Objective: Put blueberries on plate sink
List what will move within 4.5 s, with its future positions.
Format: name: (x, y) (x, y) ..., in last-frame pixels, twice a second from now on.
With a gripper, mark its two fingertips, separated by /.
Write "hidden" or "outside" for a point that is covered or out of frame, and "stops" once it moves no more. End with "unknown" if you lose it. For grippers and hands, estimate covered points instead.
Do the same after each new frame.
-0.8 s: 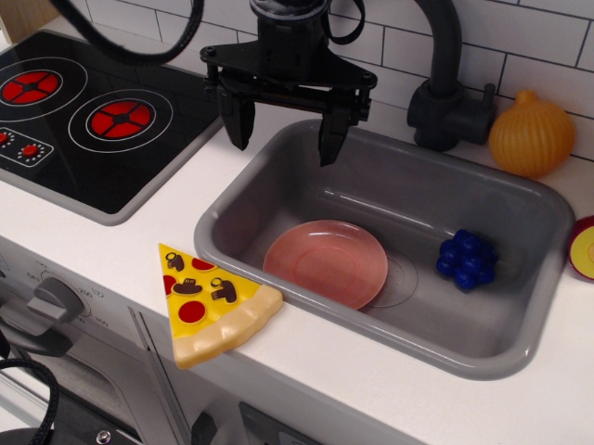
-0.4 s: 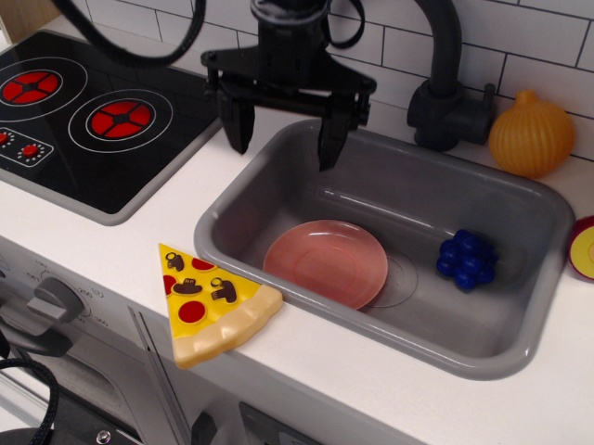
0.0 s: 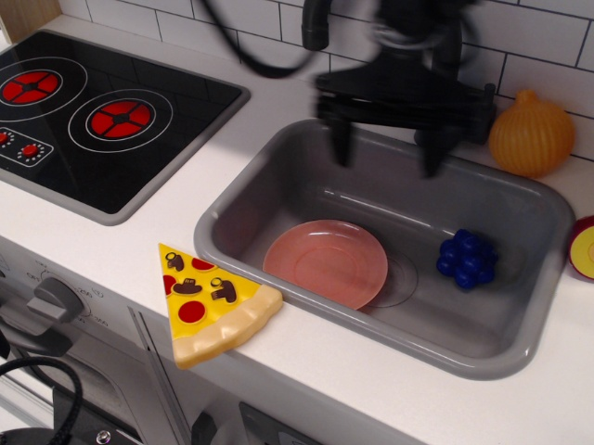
blue toy blueberries: (467, 260) (467, 260) (467, 260) (467, 260) (465, 258) (461, 253) (448, 231) (402, 225) (334, 229) (302, 233)
black gripper: (343, 166)/(431, 177) (406, 204)/(490, 213) (428, 236)/(509, 245) (434, 259)/(513, 268) (444, 261)/(500, 268) (451, 255)/(483, 260) (436, 234)/(469, 237) (387, 227)/(420, 230) (316, 230)/(347, 233) (283, 235)/(315, 237)

